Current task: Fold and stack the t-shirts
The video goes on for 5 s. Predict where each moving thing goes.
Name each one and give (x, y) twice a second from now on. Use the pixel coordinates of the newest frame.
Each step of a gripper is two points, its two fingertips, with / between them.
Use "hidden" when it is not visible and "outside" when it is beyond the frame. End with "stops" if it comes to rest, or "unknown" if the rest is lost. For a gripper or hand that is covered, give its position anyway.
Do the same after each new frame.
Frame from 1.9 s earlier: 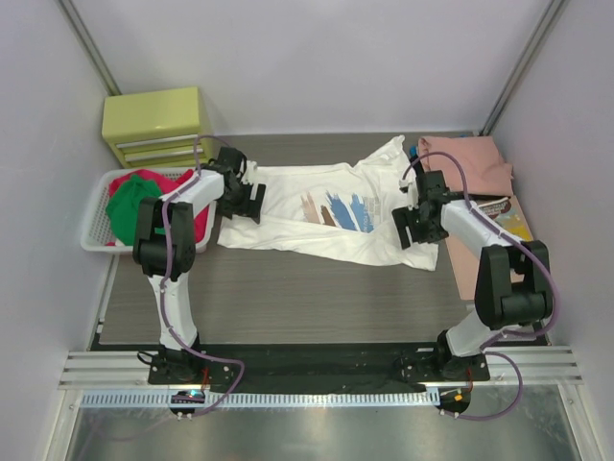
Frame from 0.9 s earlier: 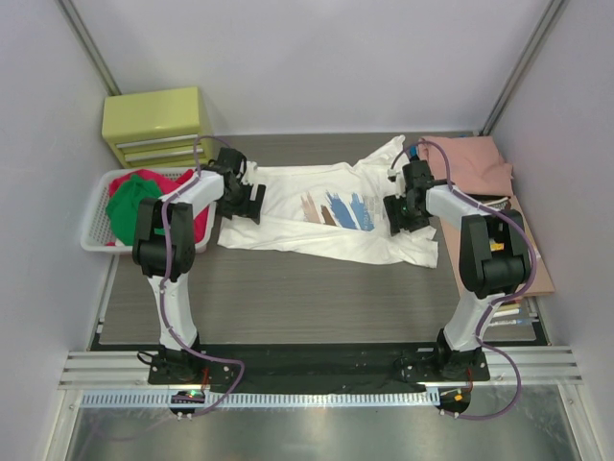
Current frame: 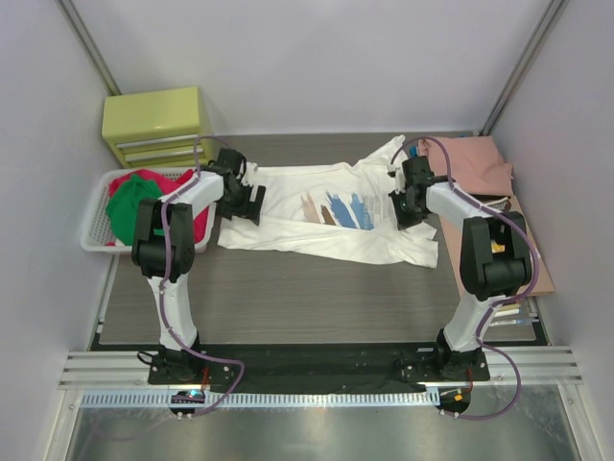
robot's left gripper: (233, 220)/(258, 223) (233, 220)/(258, 223) (233, 221)/(258, 225) (233, 222)/(258, 226) (234, 214)/(258, 219) (238, 217)/(261, 223) (233, 208)/(259, 214) (228, 206)/(255, 213) (232, 196)/(261, 206) (232, 149)/(262, 160) (234, 168)/(262, 175)
robot's right gripper: (399, 227)/(400, 227) (400, 214)/(400, 214) (376, 216)/(400, 207) (385, 203)/(413, 193) (389, 208)/(415, 198) (390, 212)/(416, 202) (388, 215)/(414, 205) (387, 216)/(414, 206) (387, 222)/(413, 211) (392, 192)/(421, 181) (374, 170)/(401, 163)

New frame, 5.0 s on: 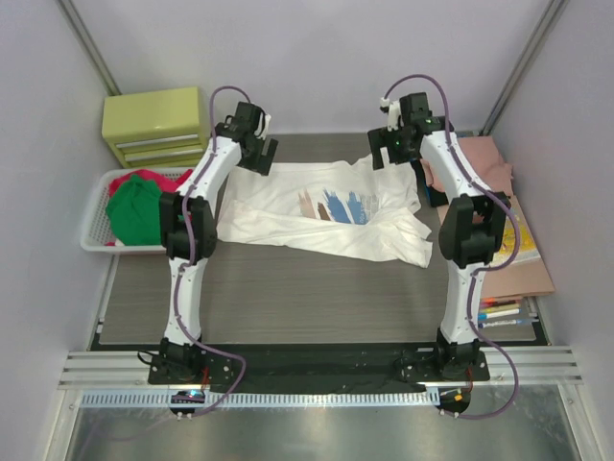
robot's left gripper: (235, 165)/(263, 172) (224, 163)/(252, 168) (225, 158)/(252, 164) (228, 164)/(255, 171) (226, 163)/(252, 168) (207, 136)/(238, 141) (150, 128)/(193, 127) (141, 155)/(184, 155) (143, 158)/(185, 158) stops
robot's right gripper: (375, 167)/(402, 159) (378, 158)/(405, 152) (375, 159)/(402, 155) (369, 163)/(393, 159) (372, 168)/(398, 163) (374, 160)/(404, 154) (333, 209)/(359, 197) (306, 186)/(331, 174) (308, 216)/(332, 204) (309, 222)/(334, 211) (298, 209)/(322, 197)

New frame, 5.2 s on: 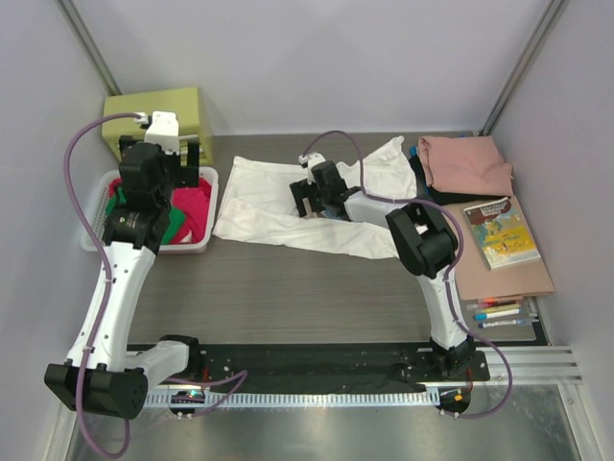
robot's left gripper: (146, 159)/(188, 160) (172, 188)/(208, 192) (217, 190)/(220, 191) (247, 183)/(247, 183) (254, 191)/(254, 191) (256, 183)/(256, 183) (231, 181)/(231, 181) (238, 183)/(238, 183) (240, 176)/(240, 176) (241, 221)/(241, 221) (238, 231)/(238, 231)
robot's right gripper: (298, 208)/(323, 197) (316, 200)/(342, 183) (371, 174)/(371, 174) (380, 186)/(380, 186) (389, 185)/(389, 185) (388, 195)/(388, 195) (406, 194)/(406, 194) (406, 194)/(406, 194) (404, 178)/(404, 178) (402, 220)/(402, 220) (375, 241)/(375, 241)

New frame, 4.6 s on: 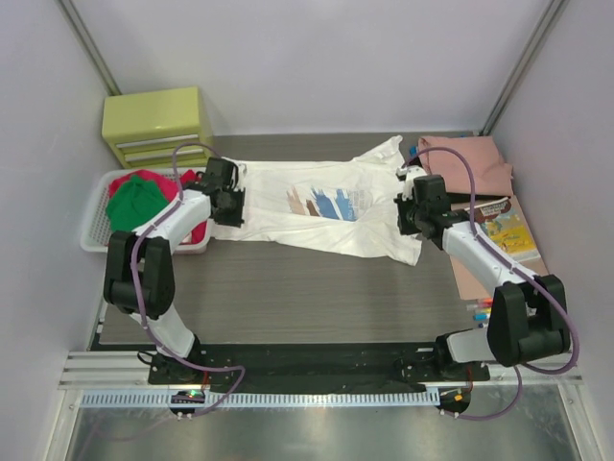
robot's left gripper: (241, 225)/(241, 225) (238, 233)/(238, 233) (238, 234)/(238, 234) (235, 250)/(235, 250) (234, 249)/(234, 249) (234, 249)/(234, 249) (237, 252)/(237, 252) (243, 247)/(243, 247) (250, 254)/(250, 254) (250, 239)/(250, 239) (254, 233)/(254, 233)
robot's right gripper: (399, 223)/(399, 223) (375, 242)/(375, 242) (379, 250)/(379, 250) (384, 247)/(384, 247) (382, 253)/(382, 253) (396, 246)/(396, 246) (400, 249)/(400, 249) (397, 255)/(397, 255) (390, 248)/(390, 248) (386, 245)/(386, 245) (383, 233)/(383, 233)

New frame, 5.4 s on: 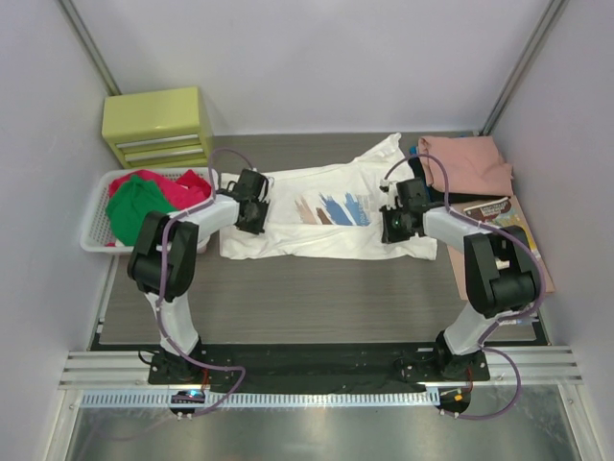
white t-shirt with blue and brown print: (329, 208) (330, 218) stops
robot's left gripper: (259, 234)/(259, 234) (259, 260)/(259, 260) (257, 267)/(257, 267) (254, 268)/(254, 268) (252, 264)/(252, 264) (234, 213)/(259, 223) (156, 147)/(190, 148) (105, 175)/(150, 168) (93, 179)/(139, 170) (94, 180)/(140, 170) (104, 186)/(150, 178)
robot's right gripper: (383, 240)/(383, 240) (385, 249)/(385, 249) (383, 248)/(383, 248) (381, 256)/(381, 256) (368, 262)/(368, 262) (385, 220)/(400, 212) (406, 201)/(406, 201) (400, 221)/(400, 221) (402, 245)/(402, 245) (413, 267)/(413, 267) (395, 262)/(414, 251)

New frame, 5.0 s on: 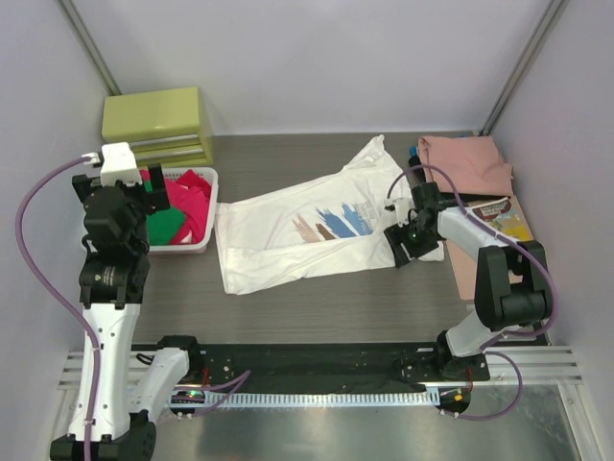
robot's left gripper: (104, 186)/(150, 178) (111, 190)/(156, 183) (111, 191)/(156, 183) (112, 190)/(156, 183) (114, 191)/(158, 185) (115, 192)/(159, 186) (115, 192)/(159, 186) (116, 193)/(160, 188) (143, 189)/(184, 190) (216, 199)/(248, 208) (230, 203)/(259, 212)
robot's right gripper: (397, 265)/(414, 256) (386, 232)/(411, 220) (382, 239)/(407, 230) (391, 263)/(417, 252) (396, 264)/(422, 250) (381, 240)/(406, 226) (380, 252)/(405, 238) (388, 266)/(413, 250) (401, 229)/(432, 212) (407, 203)/(441, 191) (387, 181)/(416, 171)

